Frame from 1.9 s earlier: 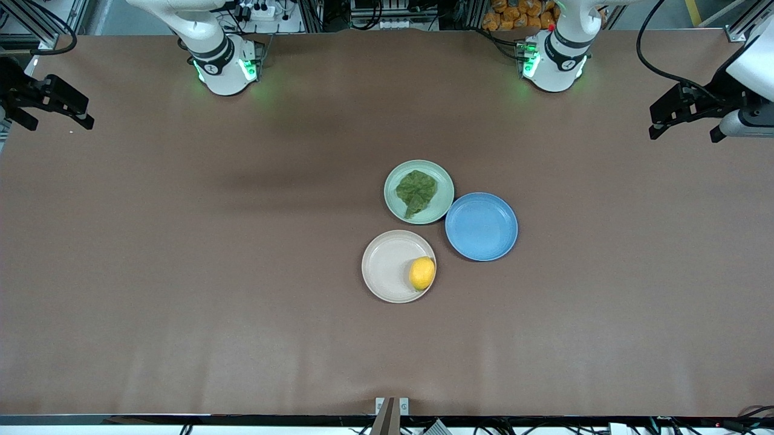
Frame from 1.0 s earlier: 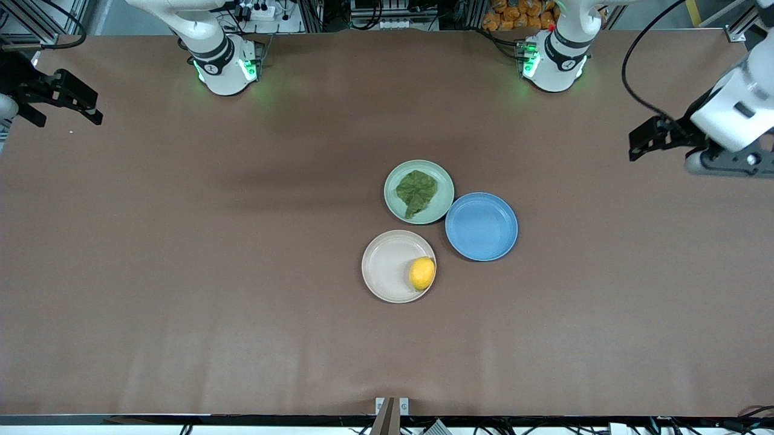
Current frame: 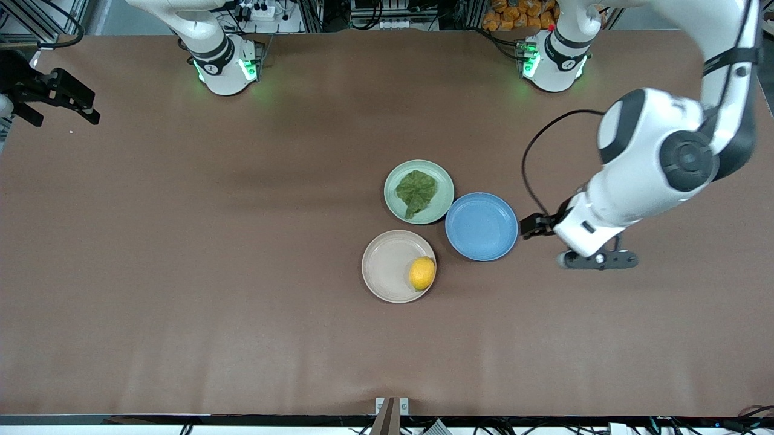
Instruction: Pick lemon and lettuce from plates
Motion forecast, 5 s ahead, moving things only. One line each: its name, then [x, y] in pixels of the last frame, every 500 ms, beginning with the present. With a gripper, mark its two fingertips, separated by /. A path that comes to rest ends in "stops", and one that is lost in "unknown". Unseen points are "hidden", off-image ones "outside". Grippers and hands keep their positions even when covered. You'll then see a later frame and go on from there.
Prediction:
yellow lemon: [422, 273] [422, 273] [422, 273] [422, 273] [422, 273] [422, 273] [421, 274] [420, 276] [432, 284] [489, 291] [550, 269]
robot's left gripper: [526, 236]/[567, 236] [474, 254]/[512, 252] [436, 272]/[470, 266] [414, 275]/[448, 271] [406, 277]/[440, 275] [406, 280]/[438, 278] [405, 278]/[434, 276] [406, 279]/[429, 276] [413, 286]/[437, 282] [475, 302]/[498, 294] [545, 275]/[569, 269]
robot's right gripper: [44, 122]/[96, 120] [59, 123]/[109, 119] [126, 127]/[175, 122] [178, 131]/[225, 128] [239, 133]/[285, 134] [276, 145]/[319, 148] [312, 152]/[353, 157] [347, 150]/[385, 155] [380, 155]/[415, 161] [394, 169]/[427, 175] [403, 190]/[429, 197]

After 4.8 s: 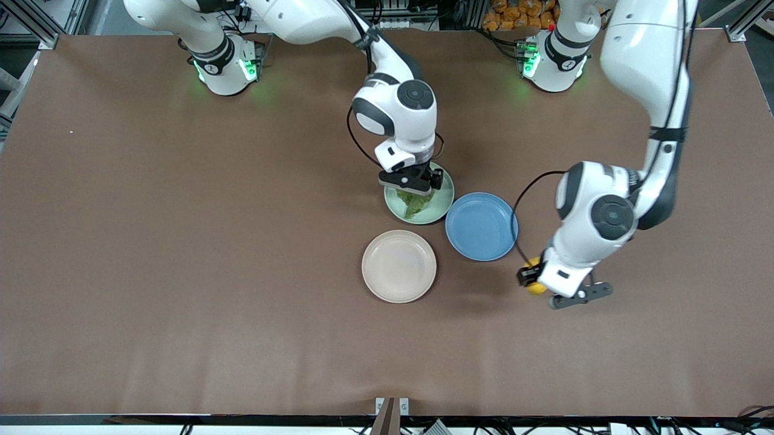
yellow lemon: [537, 277] [578, 253] [609, 242] [608, 243] stops
green lettuce leaf: [416, 192] [416, 192] [416, 192] [415, 193] [384, 191] [334, 192] [204, 213] [144, 238] [165, 253] [174, 257] [181, 261]
robot's left gripper: [526, 283]/[550, 277] [569, 258]/[593, 254] [600, 247]/[624, 244] [599, 247]/[623, 244] [600, 250]/[634, 246] [595, 225]/[629, 221] [603, 195]/[639, 190] [643, 197]/[686, 193] [672, 179]/[723, 178] [677, 163]/[730, 166] [685, 161]/[740, 163]
robot's right gripper: [400, 185]/[428, 192] [408, 198]/[427, 203] [407, 202]/[422, 206] [412, 208]/[412, 208] [405, 210]/[406, 210] [338, 205]/[339, 205] [195, 234]/[196, 234] [124, 253]/[125, 253] [164, 265]/[168, 265] [120, 260]/[155, 258] [53, 218]/[102, 215]

